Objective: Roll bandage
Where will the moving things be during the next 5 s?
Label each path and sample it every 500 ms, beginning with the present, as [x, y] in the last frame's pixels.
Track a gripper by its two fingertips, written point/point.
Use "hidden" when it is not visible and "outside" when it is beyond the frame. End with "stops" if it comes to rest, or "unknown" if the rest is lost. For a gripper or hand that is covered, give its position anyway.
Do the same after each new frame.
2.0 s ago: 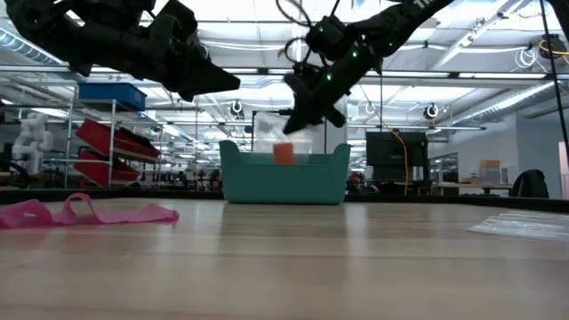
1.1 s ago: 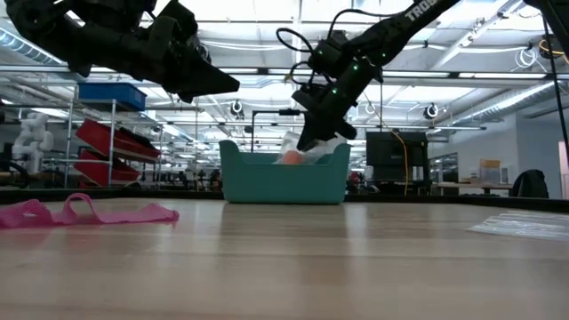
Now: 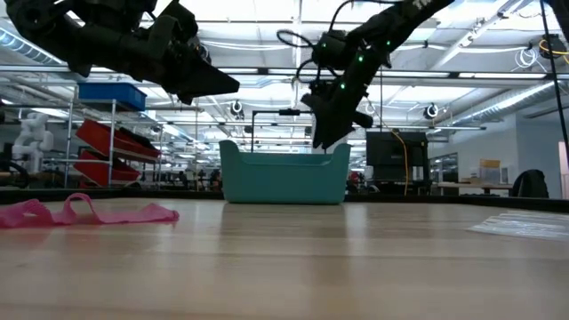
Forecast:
robot's left gripper: [238, 87]/[238, 86] [239, 86]/[239, 84] [238, 87]/[238, 85] [204, 91]/[202, 89] [171, 93]/[167, 90] [189, 98]/[188, 95] [165, 76]/[164, 73] [156, 62]/[154, 58] [167, 84]/[165, 81] [181, 93]/[179, 90] [164, 90]/[161, 85]
robot's right gripper: [316, 146]/[323, 148] [319, 179]/[320, 179] [303, 130]/[305, 130] [295, 85]/[297, 88] [270, 118]/[271, 121] [260, 170]/[261, 169] [245, 124]/[245, 124] [282, 51]/[282, 51] [325, 59]/[325, 59] [310, 97]/[310, 98] [303, 84]/[303, 85]

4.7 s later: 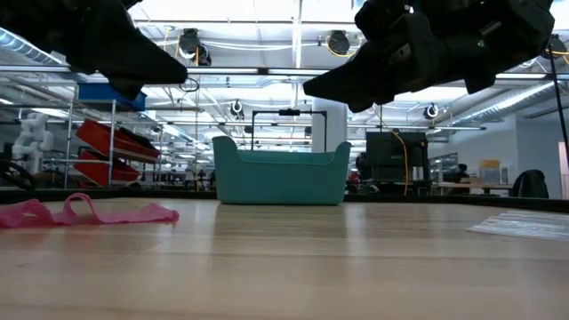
pink bandage: [71, 215] [71, 215] [71, 215] [71, 215] [71, 215] [76, 212] [98, 207] [187, 200] [276, 193] [321, 194] [300, 209]
robot's left gripper: [186, 74]/[185, 71] [126, 113]/[123, 107] outside outside outside outside outside outside outside [130, 98]/[124, 81] outside
robot's right gripper: [303, 89]/[303, 90] [304, 85]/[303, 86] [308, 91]/[308, 92] [266, 102]/[266, 103] [112, 142]/[118, 140] [84, 211]/[96, 201] [210, 210]/[210, 210] [329, 165]/[329, 165] [469, 147]/[469, 147] [496, 121]/[477, 128] [326, 50]/[317, 63]

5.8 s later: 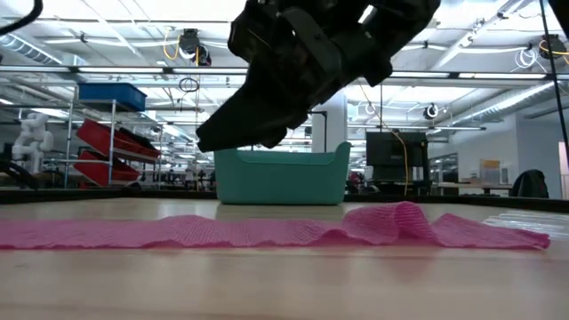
pink bandage: [267, 232] [258, 235] [236, 240] [236, 240] [228, 239] [223, 238] [226, 238] [230, 237] [220, 225] [200, 206] [181, 186]
robot's left gripper: outside outside [63, 185]/[61, 184] outside outside outside outside outside outside outside [46, 138]/[46, 138]
robot's right gripper: [202, 133]/[201, 144] [230, 134]/[224, 141] [196, 109]/[194, 121] [181, 145]/[182, 154] [176, 137]/[177, 147] [177, 138]/[178, 148] [181, 145]/[182, 154] [182, 148]/[183, 156] [183, 148]/[184, 157] [185, 156]/[186, 160] [228, 68]/[223, 71]

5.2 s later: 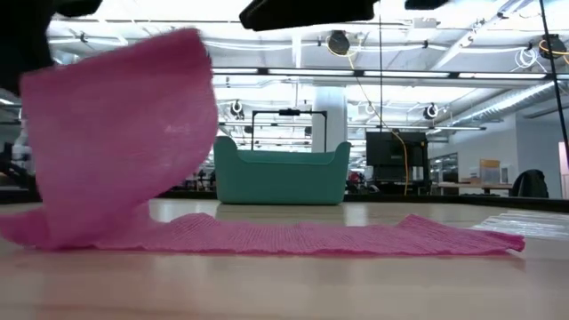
pink bandage: [173, 178] [178, 156] [182, 156] [193, 156] [197, 156] [206, 155] [216, 154] [231, 153] [266, 147] [298, 135] [300, 130]
robot's left gripper: [78, 116]/[78, 116] [110, 73]/[110, 73] [111, 81]/[111, 81] [128, 91]/[128, 91] [136, 84]/[136, 84] [156, 84]/[156, 84] [169, 78]/[169, 78] [163, 59]/[163, 59] outside [176, 35]/[176, 36] [248, 9]/[246, 4]
robot's right gripper: [252, 28]/[245, 27] [243, 17]/[239, 16] [276, 19]/[270, 17] [263, 15]/[256, 14] [263, 22]/[256, 19] [267, 41]/[256, 34] [260, 35]/[253, 29] [255, 14]/[255, 13] outside outside outside

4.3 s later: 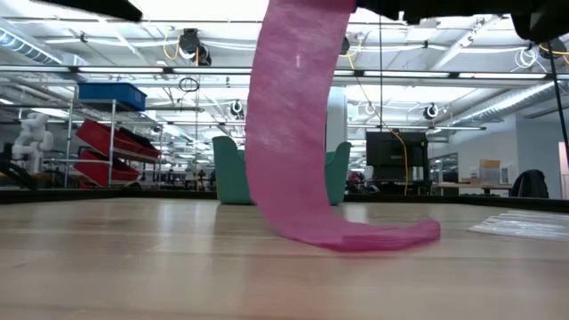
pink bandage: [298, 138] [299, 132] [300, 126] [303, 121] [306, 116] [302, 109] [300, 102] [300, 92] [300, 81] [300, 71] [300, 64]
robot's left gripper: [145, 14]/[144, 14] [229, 14]/[229, 12] [270, 43]/[267, 29] [293, 73]/[295, 60] [294, 77]/[294, 77] [290, 82]/[290, 82] [289, 68]/[290, 68] [289, 31]/[289, 31] outside outside outside
robot's right gripper: outside outside outside outside outside outside outside [329, 16]/[329, 17] [334, 38]/[334, 38] [335, 43]/[335, 44] [332, 16]/[332, 16]

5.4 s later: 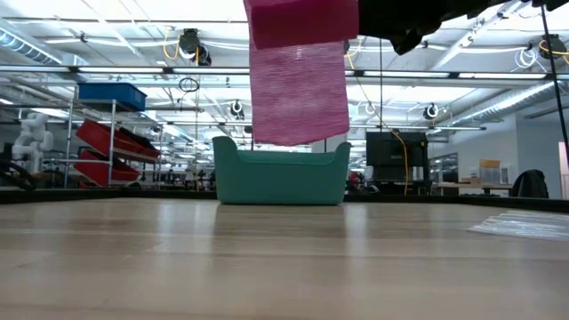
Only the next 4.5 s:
pink bandage: [300, 58] [300, 59] [300, 60] [305, 67] [308, 44] [313, 22] [322, 19] [331, 13] [307, 36] [302, 28]
robot's left gripper: outside outside outside outside [254, 9]/[257, 4] [276, 36]/[288, 30] [286, 56]/[287, 56] outside outside outside
robot's right gripper: [332, 27]/[332, 27] [333, 30]/[333, 30] [332, 32]/[332, 32] [333, 34]/[333, 34] outside outside outside [361, 13]/[361, 13] [336, 55]/[336, 55] [331, 35]/[331, 35]

